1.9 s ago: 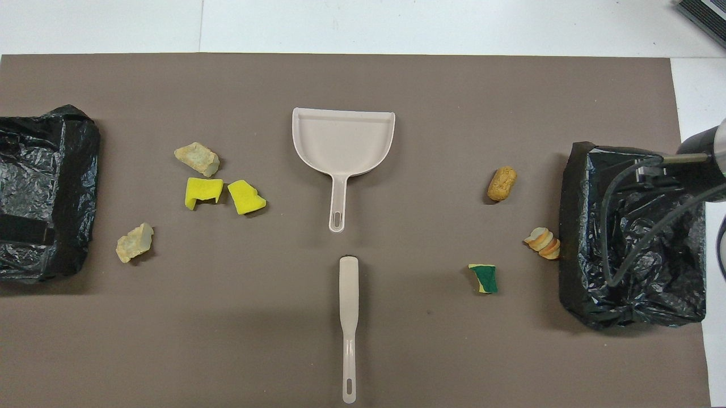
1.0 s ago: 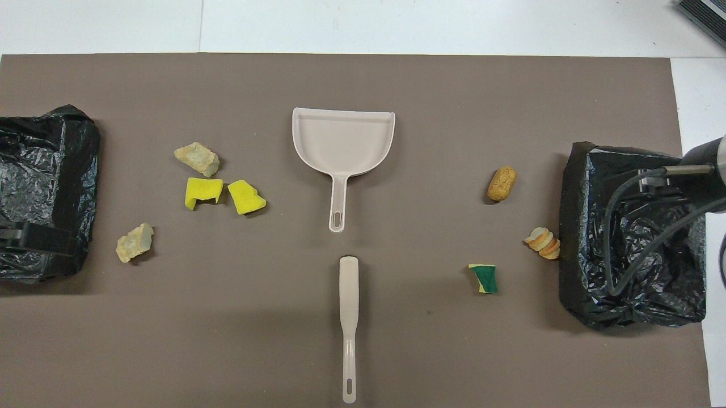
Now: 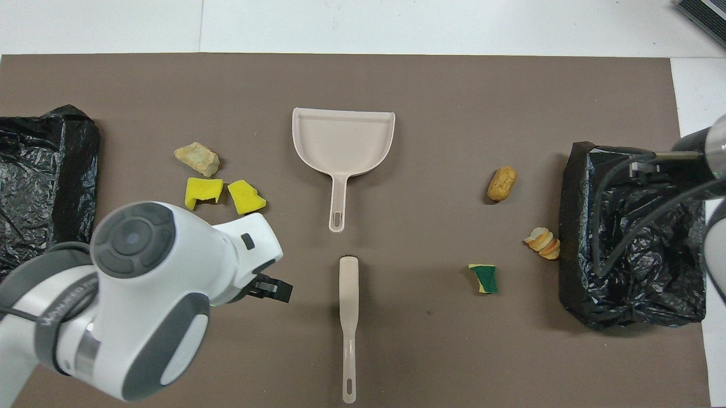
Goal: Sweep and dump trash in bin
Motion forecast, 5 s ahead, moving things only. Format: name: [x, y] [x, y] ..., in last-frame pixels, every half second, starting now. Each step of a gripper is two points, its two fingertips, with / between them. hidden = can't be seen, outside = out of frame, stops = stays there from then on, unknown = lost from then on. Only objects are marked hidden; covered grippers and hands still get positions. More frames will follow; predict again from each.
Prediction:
beige dustpan: [343, 154] [343, 154] [343, 154] [343, 154] [343, 154] [338, 153] [361, 131] [393, 137] [407, 167] [397, 182] [394, 195]
beige hand brush: [348, 326] [348, 326] [348, 326] [354, 326] [350, 328] [316, 336] [266, 325] [198, 289] [136, 252] [122, 240] [127, 227]
beige food chunk: hidden [135, 241] [135, 241] [135, 241] [135, 241] [135, 241] [135, 241] hidden hidden [140, 236] [162, 229]
robot's left gripper: [278, 290]/[230, 278] [359, 341]/[316, 330] [381, 369]/[338, 358] [373, 367]/[340, 359] [355, 355]/[343, 353] [320, 361]/[307, 359] [272, 378]/[257, 377] [207, 327]/[192, 328] [143, 282]/[128, 286] [142, 272]/[128, 276] [170, 258]/[156, 262]
robot's right gripper: [657, 187]/[596, 183] [533, 152]/[480, 147] [428, 153]/[381, 148] [375, 179]/[332, 177] [353, 194]/[317, 195] [343, 201]/[327, 202] [366, 180]/[350, 181] [444, 194]/[429, 203] [470, 200]/[461, 212] [462, 193]/[457, 207] [460, 192]/[458, 206]

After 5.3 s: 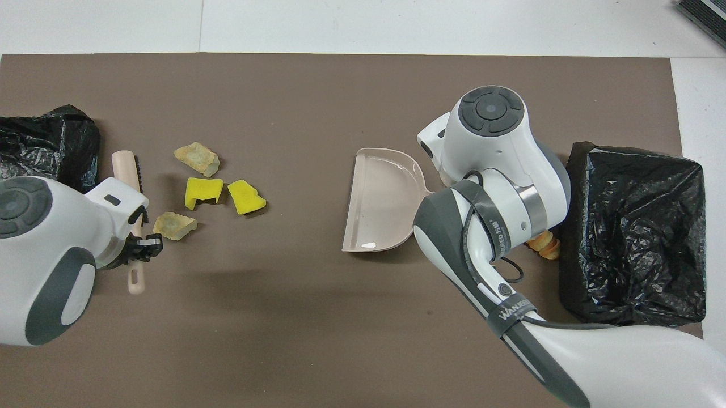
beige dustpan: [392, 202] [381, 209] [378, 211] [380, 218] [386, 225] [390, 228] [391, 227] [390, 230] stops
beige hand brush: [130, 220] [130, 222] [175, 202] [229, 210] [283, 232] [324, 254] [315, 256] [250, 264] [185, 273] [164, 274] [224, 260]
beige food chunk: [197, 159] [198, 159] [209, 158] [265, 170] [321, 195] [363, 219] [375, 220] [373, 223] stops
beige food chunk: [175, 226] [175, 225] [178, 224] hidden hidden [175, 226] [175, 226] [175, 226] [175, 226] [193, 219] [252, 203]
notched yellow sponge piece: [203, 192] [203, 192] [206, 192] [256, 201] [311, 226] [356, 255] [378, 259] [380, 260] stops
yellow sponge piece: [246, 197] [246, 197] [248, 198] [279, 219] [305, 241] hidden hidden hidden hidden [326, 263] [326, 263]
robot's left gripper: [143, 255]/[129, 258] [138, 256]/[124, 258] [183, 234]/[171, 235] [231, 243]/[219, 242] [284, 266]/[272, 263] [335, 293]/[323, 291] [325, 292]/[312, 295] [224, 290]/[210, 298] [152, 298]/[139, 307] [189, 305]/[176, 310] [235, 290]/[223, 293]
robot's right gripper: [455, 195]/[454, 209] [446, 207]/[443, 222] [445, 216]/[442, 230] [448, 223]/[446, 237] [455, 229]/[453, 243] [452, 235]/[450, 249] [457, 230]/[455, 245] [466, 225]/[467, 239] [465, 215]/[467, 230] [452, 221]/[453, 235] [453, 221]/[453, 235]

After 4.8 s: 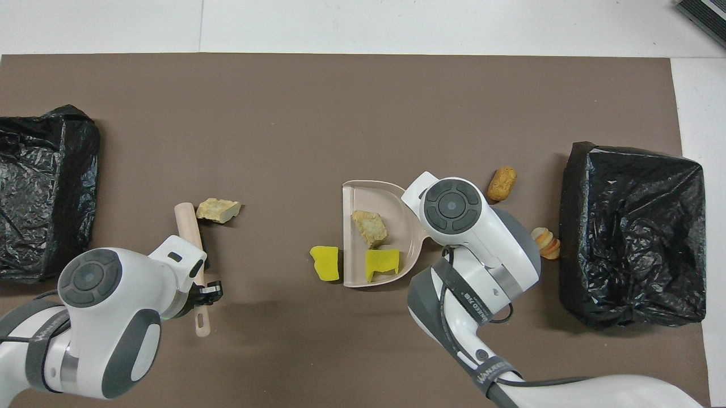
beige dustpan: [388, 233] [390, 232] [393, 231] [398, 226] [403, 222] [404, 222] [405, 225] [409, 224] [421, 215] [464, 198] [568, 198]
beige hand brush: [193, 267] [258, 255] [310, 263] [339, 265] [358, 260] [318, 244] [335, 269] [332, 269] [329, 271] [336, 296] [348, 325]
beige food chunk: [370, 227] [372, 225] [374, 224] [381, 221] [388, 217] [389, 216] [389, 221] [395, 218] [408, 208] [449, 192] [551, 190]
beige food chunk: [218, 210] [288, 197] [337, 198] [361, 191] [382, 185] [383, 186] [383, 190] [388, 188] [400, 178] [439, 159] [539, 155]
notched yellow sponge piece: [382, 263] [385, 262] [386, 260] [391, 254] [396, 248] [397, 248] [398, 252] [412, 244] [431, 232] [474, 217] [575, 218]
yellow sponge piece: [326, 263] [326, 263] [334, 267] hidden hidden [355, 254] [363, 255] [379, 254] [397, 246] [440, 231] [542, 234]
robot's left gripper: [211, 297]/[198, 301] [266, 286]/[254, 287] [315, 297]/[304, 296] [371, 309]/[359, 307] [368, 297]/[355, 297] [332, 278]/[319, 280] [344, 304]/[332, 305] [370, 316]/[358, 317] [333, 294]/[321, 297] [350, 330]/[337, 333] [360, 359]/[348, 361]
robot's right gripper: [452, 221]/[453, 236] [455, 220]/[456, 235] [456, 220]/[457, 234] [460, 218]/[460, 233] [467, 214]/[467, 228] [469, 213]/[469, 228] [469, 214]/[470, 229] [470, 215]/[471, 229] [483, 210]/[483, 225] [524, 189]/[524, 204] [639, 191]/[640, 208]

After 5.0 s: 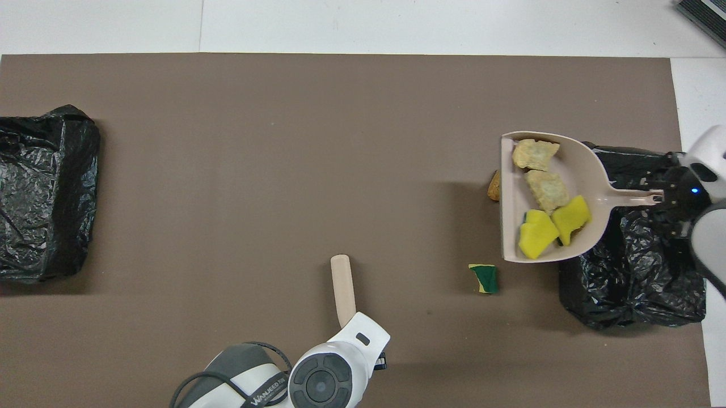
beige dustpan: [564, 197] [677, 216] [696, 225] [687, 225] [681, 225] [704, 204] [696, 187] [618, 161] [512, 130] [430, 107] [382, 107]
beige food chunk: [547, 189] [661, 209] [682, 218] [659, 217] [611, 221] [604, 221] [603, 218] [604, 218] hidden [607, 218] [607, 218]
beige food chunk: [534, 154] [654, 173] [675, 183] [659, 184] [641, 186] [611, 187] [599, 187] hidden hidden [599, 187] [599, 187]
notched yellow sponge piece: [571, 218] [683, 241] [704, 250] [691, 244] [647, 243] [632, 235] [616, 230] [610, 229] stops
yellow sponge piece: [538, 233] [645, 252] [665, 257] [651, 256] [610, 259] [607, 262] [609, 263] [609, 263] hidden [609, 263] [609, 263]
robot's left gripper: [360, 359]/[348, 361] [358, 347]/[333, 351] [318, 265]/[274, 279] [236, 216]/[188, 226] [143, 204]/[91, 206] [99, 199]/[41, 194] [95, 201]/[36, 196] [96, 203]/[37, 198] stops
robot's right gripper: [635, 190]/[635, 207] outside outside outside outside outside outside outside [579, 187]/[564, 201] [454, 184]/[435, 187] [383, 167]/[366, 166]

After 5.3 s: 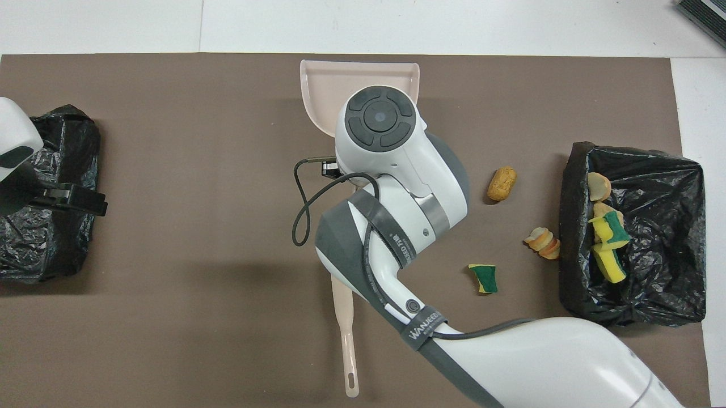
beige dustpan: [360, 111] [336, 142] [325, 152] stops
robot's left gripper: [100, 207]/[41, 202] [100, 208]/[42, 203] [100, 207]/[42, 203] [100, 207]/[42, 204] [100, 207]/[42, 204] [101, 208]/[42, 204] [105, 211]/[47, 207] [108, 206]/[50, 203] [179, 201]/[127, 196] [216, 201]/[168, 196] [277, 190]/[232, 194]
robot's right gripper: [369, 176]/[353, 175] [351, 196]/[336, 197] [337, 209]/[322, 210] [338, 207]/[324, 209] [354, 191]/[332, 192] [386, 167]/[340, 166] [401, 220]/[351, 223] [392, 312]/[343, 316] [379, 355]/[331, 357] [370, 361]/[326, 363] [362, 364]/[331, 363]

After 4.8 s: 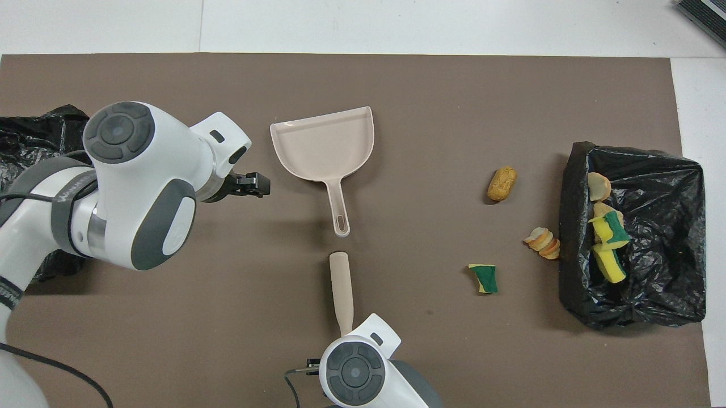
beige dustpan: [326, 155] [326, 155] [326, 155] [326, 155] [322, 151] [298, 149] [275, 143] [277, 150] [306, 196] [332, 234] [346, 244]
beige hand brush: [345, 322] [350, 317] [359, 312] [395, 316] [473, 276] [534, 261] [549, 269] [540, 271] [499, 262] [510, 268] [528, 286]
orange striped croissant piece: [542, 243] [542, 243] [542, 243] [542, 243] [542, 243] [542, 243] [542, 243] [533, 240] [496, 234] [488, 232] [488, 232]
robot's left gripper: [256, 191]/[211, 191] [317, 200]/[273, 206] [358, 217]/[316, 224] [354, 208]/[324, 215] [344, 202]/[331, 206] [313, 196]/[298, 198] [249, 195]/[235, 191] [226, 192]/[215, 183] [241, 227]/[236, 214] [267, 262]/[264, 248] [282, 271]/[278, 257]
robot's right gripper: [366, 363]/[328, 364] [357, 360]/[341, 359] [357, 352]/[344, 351] [391, 364]/[378, 363] [474, 320]/[460, 318] [539, 298]/[525, 296] [563, 308]/[549, 307] [557, 314]/[543, 312] [502, 302]/[489, 302] [515, 307]/[501, 305] [536, 327]/[523, 323]

